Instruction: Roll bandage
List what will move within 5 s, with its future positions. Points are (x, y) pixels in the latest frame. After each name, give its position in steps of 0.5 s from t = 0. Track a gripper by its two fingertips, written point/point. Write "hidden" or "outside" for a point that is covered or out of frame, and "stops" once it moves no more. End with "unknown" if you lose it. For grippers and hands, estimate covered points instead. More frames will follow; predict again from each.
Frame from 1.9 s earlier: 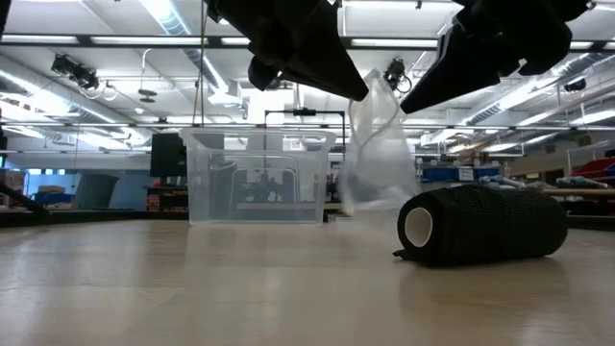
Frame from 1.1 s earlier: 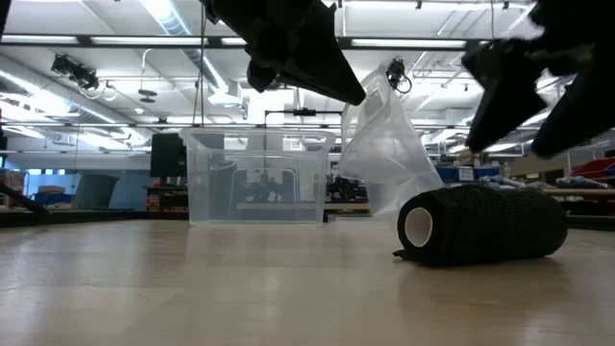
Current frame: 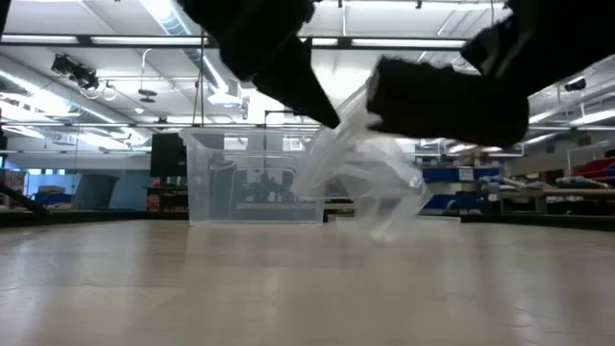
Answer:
black bandage roll: (448, 102) (466, 162) (502, 211) (519, 227) stops
clear plastic zipper bag: (361, 165) (337, 160) (322, 165) (358, 154) (391, 154) (387, 154) (390, 157) (396, 161) (402, 165) (367, 159) (367, 160)
robot's left gripper: (338, 123)/(338, 123) (312, 117)/(312, 117) (293, 133)/(293, 133) (328, 108)/(328, 108) (377, 88)/(377, 88) (381, 96)/(381, 96) (371, 106)/(371, 106) (388, 122)/(388, 122) (389, 117)/(389, 117) (398, 105)/(398, 105) (403, 96)/(403, 96)
robot's right gripper: (481, 116)/(474, 118) (508, 194)/(488, 191) (518, 173)/(473, 173) (396, 66)/(386, 60) (397, 87)/(384, 75) (403, 118)/(402, 117) (457, 166)/(457, 166) (442, 155)/(438, 153) (389, 106)/(389, 106) (388, 125)/(388, 125) (371, 114)/(370, 114)

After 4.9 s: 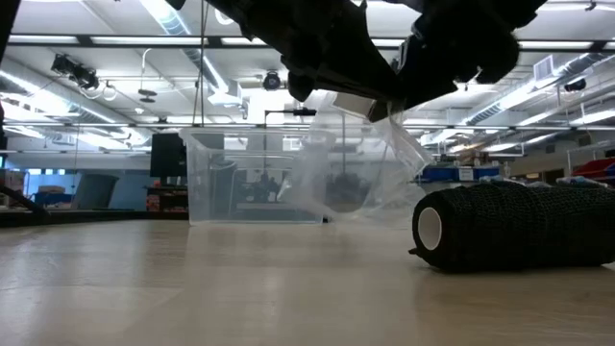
clear plastic zipper bag: (357, 161) (407, 154) (457, 94) (468, 58) (467, 38) (404, 47) (357, 53) (344, 50) (336, 49) (333, 59) (355, 38)
robot's left gripper: (404, 95)/(404, 95) (394, 104)/(394, 104) (426, 49)/(426, 49) (442, 6)/(442, 6) (435, 1)/(435, 1) (378, 39)/(378, 39) (306, 40)/(306, 40) (301, 29)/(301, 29) (309, 16)/(309, 16) (313, 9)/(313, 8) (318, 8)/outside
robot's right gripper: (370, 116)/(370, 116) (418, 99)/(415, 100) (487, 55)/(483, 61) (437, 35)/(447, 33) (446, 14)/(454, 11) (431, 30)/(439, 22) (347, 139)/(349, 136) (340, 65)/(346, 55) (332, 49)/(339, 40) (337, 33)/(337, 33) outside

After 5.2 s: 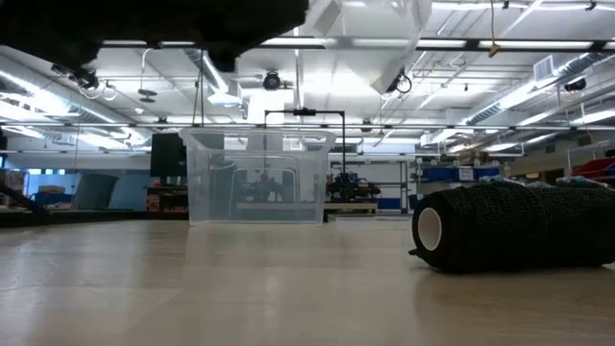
clear plastic zipper bag: (370, 19) (367, 13) (364, 6) (357, 4) (345, 4) (337, 12) (339, 51) (341, 90) (342, 114) stops
robot's left gripper: (306, 15)/(309, 0) outside outside outside outside outside outside (291, 30)/(291, 30) (289, 36)/(289, 36) stops
robot's right gripper: outside outside outside outside outside outside outside (373, 32)/(373, 32) (370, 27)/(370, 28) (383, 38)/(382, 43) (403, 87)/(402, 97)

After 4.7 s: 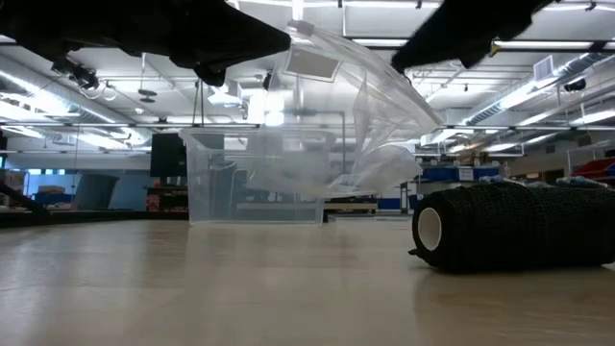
clear plastic zipper bag: (342, 117) (342, 117) (341, 117) (343, 114) (352, 100) (358, 92) (359, 94) (357, 100) (352, 110) (351, 113) (347, 115)
robot's left gripper: (289, 41)/(289, 41) (289, 41)/(289, 41) (289, 41)/(289, 41) (289, 36)/(289, 36) (285, 39)/(285, 39) (287, 18)/(287, 14) (322, 24)/(326, 11) (329, 27)/(331, 23) (324, 40)/(324, 39) stops
robot's right gripper: (395, 61)/(394, 62) (405, 86)/(404, 96) (389, 82)/(388, 89) (385, 86)/(384, 93) (394, 91)/(394, 91) (410, 76)/(410, 76) (412, 74)/(412, 74) (412, 74)/(412, 74) (419, 52)/(419, 56) (391, 53)/(391, 53) (387, 50)/(387, 50)

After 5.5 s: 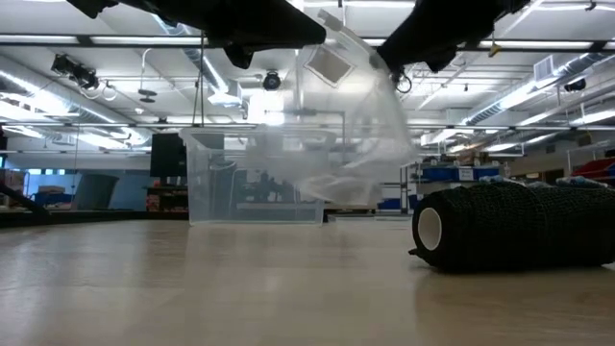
clear plastic zipper bag: (336, 117) (348, 123) (348, 123) (346, 124) (346, 127) (346, 127) (347, 125) (339, 119) (346, 115) (386, 113) (409, 61)
robot's left gripper: (325, 35)/(325, 35) (322, 43)/(322, 43) (321, 44)/(321, 44) (322, 43)/(322, 43) (320, 46)/(320, 46) (321, 45)/(321, 45) (321, 42)/(321, 42) (322, 39)/(322, 39) (319, 34)/(319, 34) (307, 63)/(307, 63) outside
robot's right gripper: (375, 63)/(375, 63) (396, 47)/(395, 47) (419, 82)/(417, 89) (401, 108)/(400, 112) (424, 105)/(420, 112) (420, 87)/(414, 97) (426, 96)/(421, 103) (394, 101)/(393, 106) (387, 90)/(387, 91) (415, 51)/(415, 51) (495, 28)/(485, 42)

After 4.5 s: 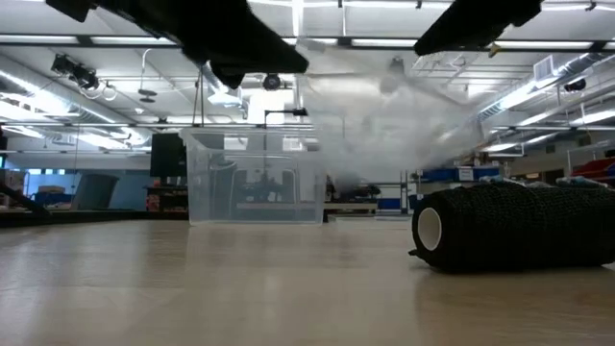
clear plastic zipper bag: (386, 113) (409, 61) (414, 45) (413, 45) (407, 44) (401, 49) (395, 56) (392, 59) (392, 58) (387, 55) (399, 111)
robot's left gripper: (307, 63)/(307, 63) outside outside outside outside outside outside outside outside outside (317, 13)/(317, 13)
robot's right gripper: (415, 51)/(415, 51) (495, 28)/(485, 42) outside/(519, 7) outside/(505, 19) (503, 33)/(494, 50) (501, 85)/(501, 85) (528, 59)/(521, 70) outside/(502, 10) outside (481, 4)/(475, 16) outside

